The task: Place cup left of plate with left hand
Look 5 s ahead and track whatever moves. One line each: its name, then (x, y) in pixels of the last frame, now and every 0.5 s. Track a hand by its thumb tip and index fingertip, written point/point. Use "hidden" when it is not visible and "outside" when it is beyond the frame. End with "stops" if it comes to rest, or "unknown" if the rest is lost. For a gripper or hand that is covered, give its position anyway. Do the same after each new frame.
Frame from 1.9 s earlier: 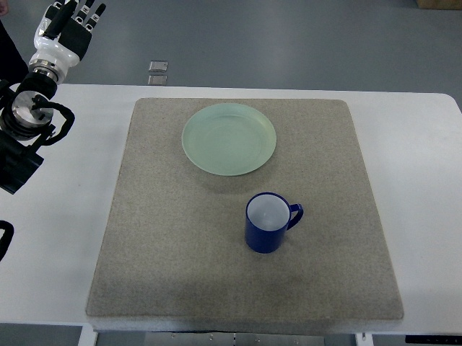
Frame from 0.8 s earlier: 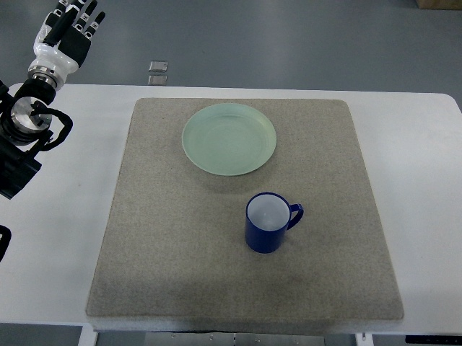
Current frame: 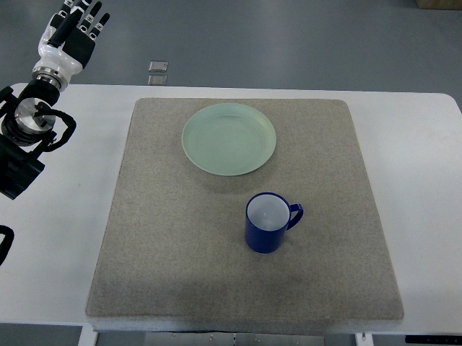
black and white robot hand: (90, 0)/(74, 0) (133, 27)/(122, 13) (175, 54)/(169, 26) (211, 92)/(214, 50) (196, 147)/(218, 100) (214, 185)/(242, 137) (235, 212)/(266, 164) (246, 216)/(277, 167) (252, 225)/(284, 174) (259, 234)/(291, 181) (263, 238)/(295, 185)

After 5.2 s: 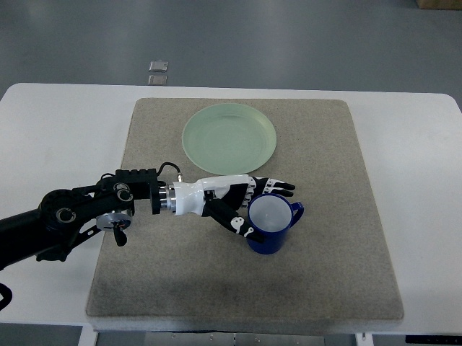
blue mug with white interior: (271, 223) (273, 222) (277, 223) (276, 198) (235, 118) (163, 97) (139, 110) (134, 126) (136, 127) stops
black and white robot hand: (263, 239)/(295, 187) (272, 244)/(304, 198) (280, 239)/(301, 206) (283, 213)/(298, 180) (248, 128)/(238, 89) (177, 104)/(158, 69) (153, 116)/(133, 83) (148, 130)/(127, 100) (151, 130)/(134, 94) (153, 130)/(141, 88) (125, 93)/(112, 46)

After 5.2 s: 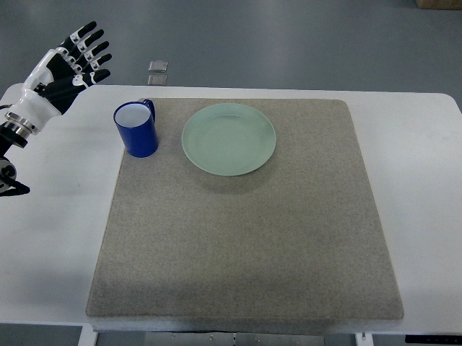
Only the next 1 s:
black and white robot hand: (110, 73)/(95, 23) (79, 2)/(49, 1) outside

